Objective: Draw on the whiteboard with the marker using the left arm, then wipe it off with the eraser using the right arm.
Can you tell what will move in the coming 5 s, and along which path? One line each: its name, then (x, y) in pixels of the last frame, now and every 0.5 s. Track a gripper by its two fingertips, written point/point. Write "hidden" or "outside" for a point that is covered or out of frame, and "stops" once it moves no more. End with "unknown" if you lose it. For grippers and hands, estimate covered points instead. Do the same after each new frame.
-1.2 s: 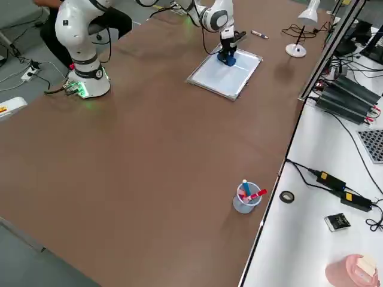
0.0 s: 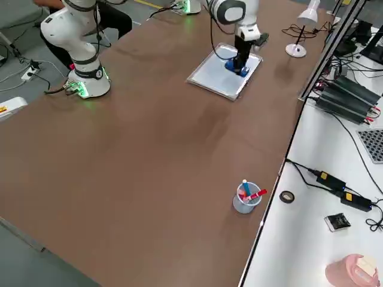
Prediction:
blue whiteboard eraser: (237, 68) (218, 84) (200, 100) (181, 117) (180, 117) (178, 118) (177, 121) (177, 122) (176, 125) (176, 128) (176, 128)
robot's right gripper: (238, 76)/(242, 71) (219, 95)/(222, 90) (200, 112)/(204, 106) (183, 123)/(189, 117) (182, 123)/(188, 116) (179, 127)/(185, 120) (180, 127)/(185, 121) (179, 130)/(184, 123) (179, 130)/(185, 123) (177, 131)/(186, 119) (179, 131)/(188, 120)

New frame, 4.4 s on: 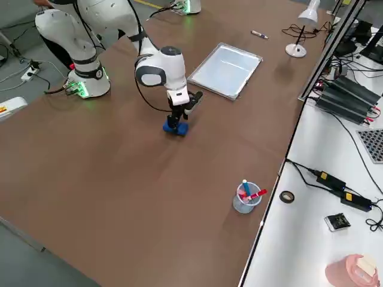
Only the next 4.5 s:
robot's right gripper: (177, 131)/(186, 120) (178, 131)/(188, 120) (195, 117)/(206, 109) (214, 90)/(226, 81) (217, 87)/(229, 78) (214, 77)/(227, 67) (201, 43)/(217, 33) (191, 26)/(207, 16) (188, 30)/(203, 18) (190, 31)/(205, 18)

